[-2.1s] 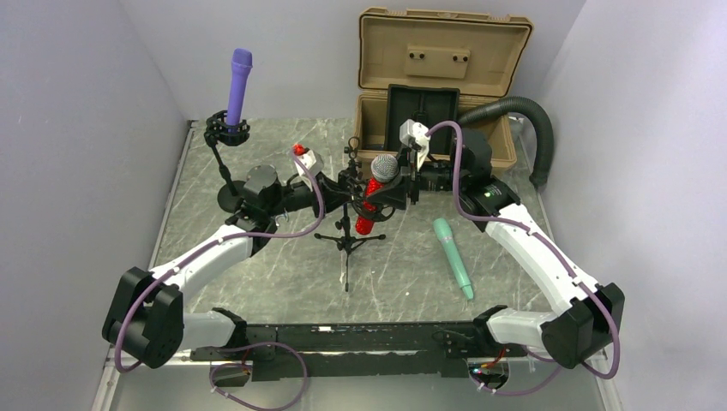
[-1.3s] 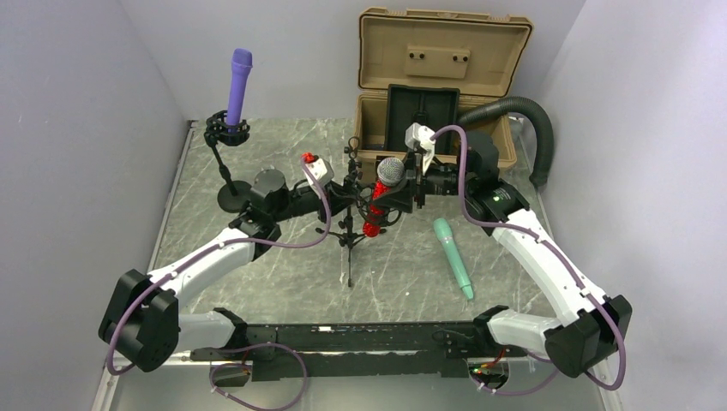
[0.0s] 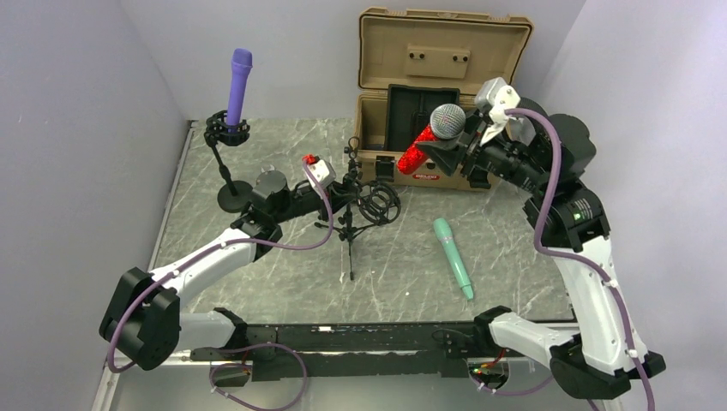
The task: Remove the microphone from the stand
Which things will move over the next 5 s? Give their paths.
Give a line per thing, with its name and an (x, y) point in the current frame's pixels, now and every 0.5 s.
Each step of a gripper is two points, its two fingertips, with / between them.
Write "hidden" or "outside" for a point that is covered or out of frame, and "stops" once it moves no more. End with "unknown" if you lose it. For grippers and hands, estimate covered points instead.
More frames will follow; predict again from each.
red glitter microphone: (432, 139) (437, 174) (433, 221) (428, 240) (427, 250) (427, 257) (427, 260) stops
robot's left gripper: (356, 192)/(357, 193) (354, 192)/(354, 193) (353, 192)/(353, 193) (351, 192)/(352, 193) (351, 192)/(352, 193) (351, 192)/(352, 193) (351, 192)/(352, 193) (351, 192)/(352, 193) (351, 192)/(352, 193) (350, 191)/(350, 192) (339, 190)/(339, 191)
robot's right gripper: (417, 141)/(428, 124) (431, 160)/(444, 149) (422, 220)/(432, 211) (415, 235)/(425, 228) (414, 241)/(423, 235) (412, 247)/(421, 242) (411, 254)/(421, 249) (411, 255)/(420, 251) (407, 257)/(421, 249) (404, 237)/(425, 223) (396, 217)/(412, 196)

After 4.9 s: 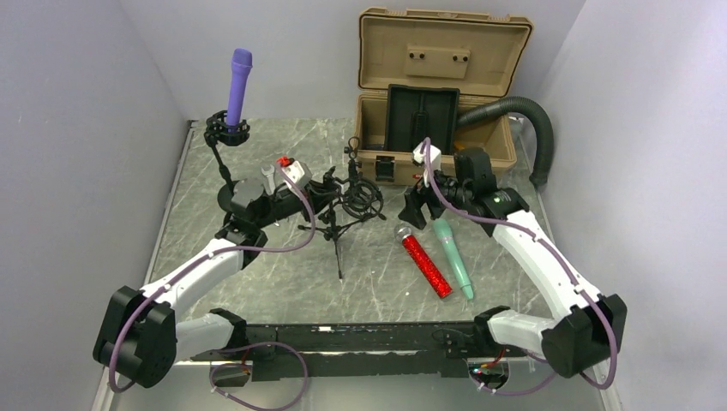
black tripod stand with shock mount: (346, 215) (351, 217) (358, 206) (359, 204) (360, 202) (362, 198) (370, 190) (371, 189) (373, 189) stops
robot's left gripper: (339, 190)/(340, 191) (345, 190)/(345, 191) (350, 174)/(350, 175) (350, 172)/(350, 173) (351, 169)/(351, 170) (347, 157)/(351, 176) (340, 161)/(350, 191) (351, 180)/(357, 198) (358, 193)/(359, 196) (363, 196)/(362, 201) (349, 175)/(358, 204)
robot's right gripper: (398, 216)/(415, 195) (373, 224)/(379, 202) (362, 233)/(362, 209) (353, 230)/(353, 210) (350, 225)/(349, 217) (350, 223)/(349, 220) (357, 215)/(357, 212) (357, 213)/(358, 210) (360, 210)/(360, 207) (366, 209)/(366, 206) (368, 208)/(369, 205)

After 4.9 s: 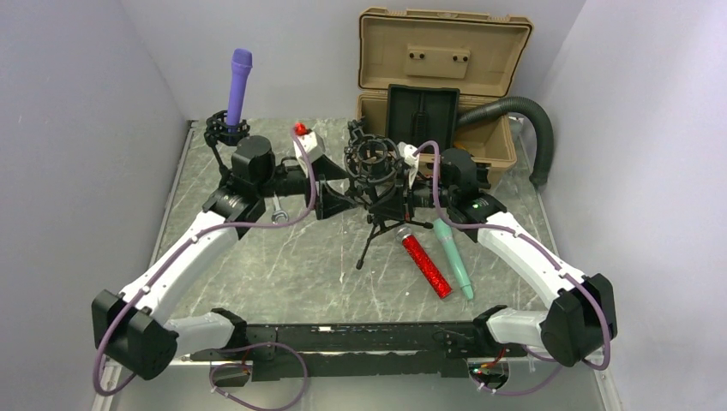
black tripod stand with shock mount: (377, 190) (377, 187) (377, 186) (377, 187) (378, 192) (378, 193) (380, 190) (381, 189) (384, 193) (389, 202) (385, 218)
robot's left gripper: (349, 176)/(357, 203) (355, 178)/(363, 205) (360, 182)/(364, 196) (364, 191)/(364, 193) (365, 194)/(366, 200) (353, 176)/(362, 208) (360, 174)/(368, 202) (366, 186)/(368, 194) (367, 190)/(369, 194) (360, 179)/(365, 198) (351, 168)/(360, 198)

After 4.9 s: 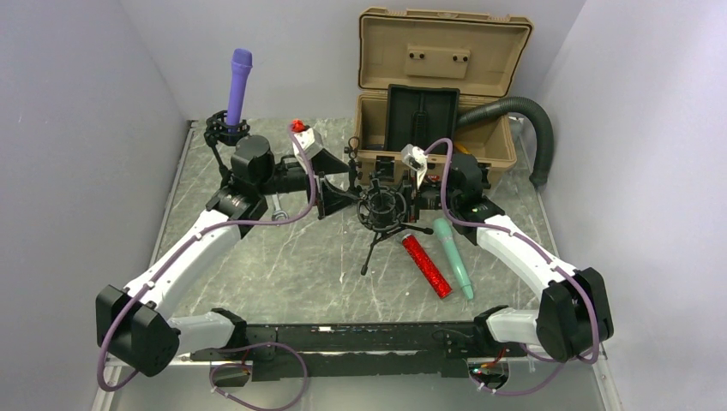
black tripod stand with shock mount: (385, 218) (382, 219) (381, 219) (387, 218) (379, 219) (369, 217) (340, 202) (306, 182) (302, 179) stops
robot's left gripper: (351, 169)/(360, 198) (365, 178)/(371, 209) (374, 178)/(378, 204) (383, 182)/(384, 203) (386, 193)/(386, 199) (384, 195)/(385, 200) (342, 172)/(344, 178) (298, 157)/(303, 161) (295, 156)/(300, 159) (294, 160)/(299, 163) (291, 161)/(300, 166)
robot's right gripper: (372, 212)/(373, 209) (372, 213)/(372, 210) (372, 214)/(372, 212) (372, 215)/(372, 212) (372, 213)/(372, 210) (373, 217)/(374, 201) (376, 222)/(381, 194) (378, 219)/(384, 191) stops

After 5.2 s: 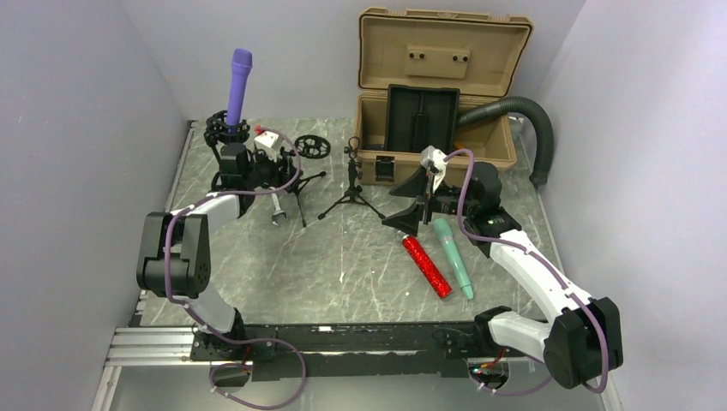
purple microphone: (237, 91) (237, 91) (237, 91) (237, 91) (237, 91) (237, 91) (237, 91) (238, 91) (239, 95) (242, 100) (254, 114)
black round-base microphone stand: (229, 161) (229, 161) (229, 161) (229, 161) (229, 161) (229, 161) (229, 161) (230, 162) (231, 166) (234, 171) (239, 182)
robot's left gripper: (286, 162)/(302, 172) (276, 165)/(299, 180) (246, 162)/(276, 178) (196, 165)/(233, 170) (186, 158)/(220, 162) (203, 157)/(228, 162) (212, 151)/(227, 155) (221, 150)/(225, 152) (223, 149)/(226, 150) (225, 160)/(228, 161) (231, 172)/(233, 173)

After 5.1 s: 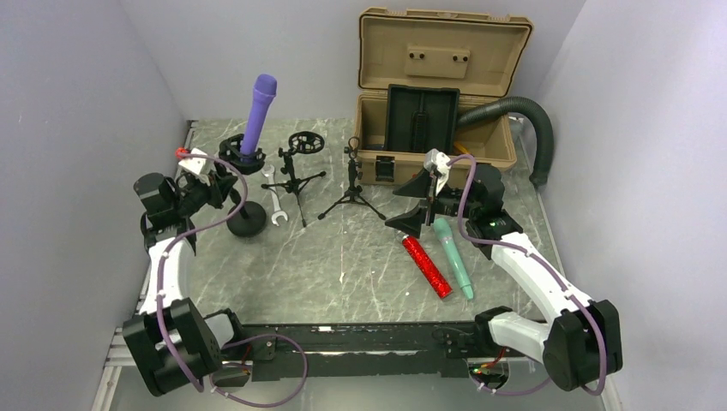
purple microphone: (257, 117) (283, 139) (312, 152) (331, 157) (341, 161) (347, 166) (349, 166) (360, 159) (380, 155) (402, 161) (417, 193)
black round-base microphone stand: (241, 185) (263, 198) (288, 211) (305, 220) (311, 225) (313, 227) (315, 228) (316, 228) (316, 225) (313, 220) (311, 219)
robot's left gripper: (233, 175)/(236, 176) (249, 188)/(252, 190) (284, 200)/(285, 202) (303, 207)/(304, 209) (309, 211)/(310, 213) (312, 213)/(314, 216) (315, 214)/(316, 217) (315, 214)/(316, 217) (315, 212)/(316, 215) (311, 209)/(313, 212) (309, 208)/(311, 211)
robot's right gripper: (385, 221)/(393, 192) (385, 221)/(392, 192) (374, 227)/(377, 200) (360, 207)/(359, 180) (350, 193)/(346, 168) (344, 180)/(340, 158) (338, 176)/(336, 166) (342, 171)/(341, 162) (366, 157)/(364, 146) (390, 170)/(394, 158) (418, 221)/(424, 210)

